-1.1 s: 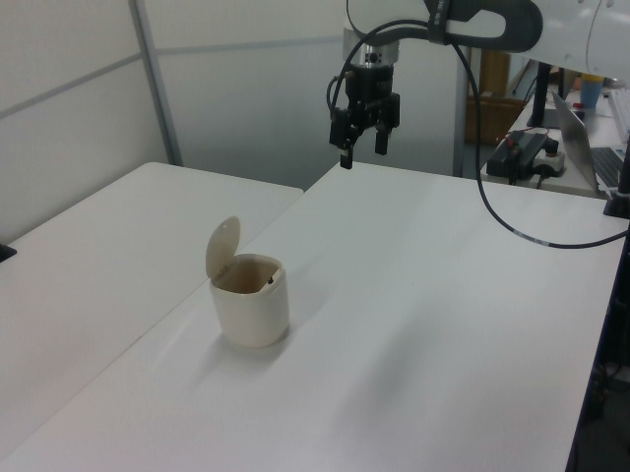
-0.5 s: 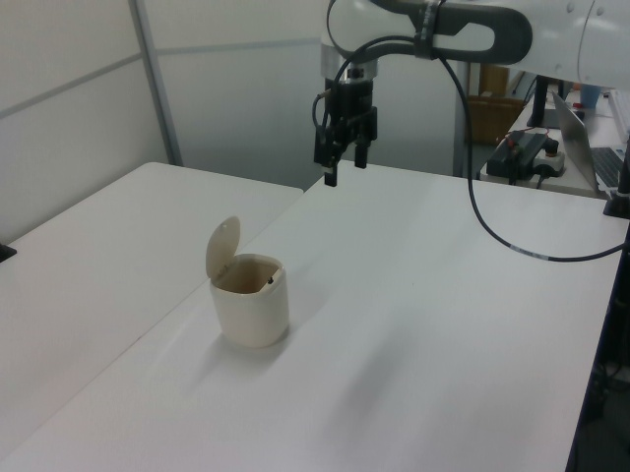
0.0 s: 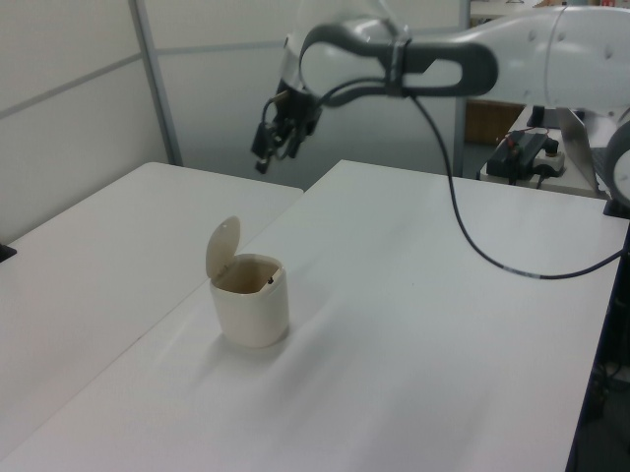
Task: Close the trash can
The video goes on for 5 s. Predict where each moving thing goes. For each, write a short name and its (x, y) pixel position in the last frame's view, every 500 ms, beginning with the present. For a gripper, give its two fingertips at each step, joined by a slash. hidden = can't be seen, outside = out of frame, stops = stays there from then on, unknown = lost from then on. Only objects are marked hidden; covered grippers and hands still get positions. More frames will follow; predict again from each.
white trash can lid: (222, 247) (222, 247) (222, 247) (231, 251) (241, 263) (245, 271) (247, 275) stops
gripper: (288, 156)/(261, 170) (237, 188)/(224, 196) (227, 199)/(227, 200) (230, 227)/(230, 227) (255, 250)/(255, 250) (263, 268)/(263, 268) (264, 273)/(264, 273) (263, 272)/(263, 272) (280, 238)/(267, 249) (351, 193)/(323, 216) (387, 182)/(360, 205)

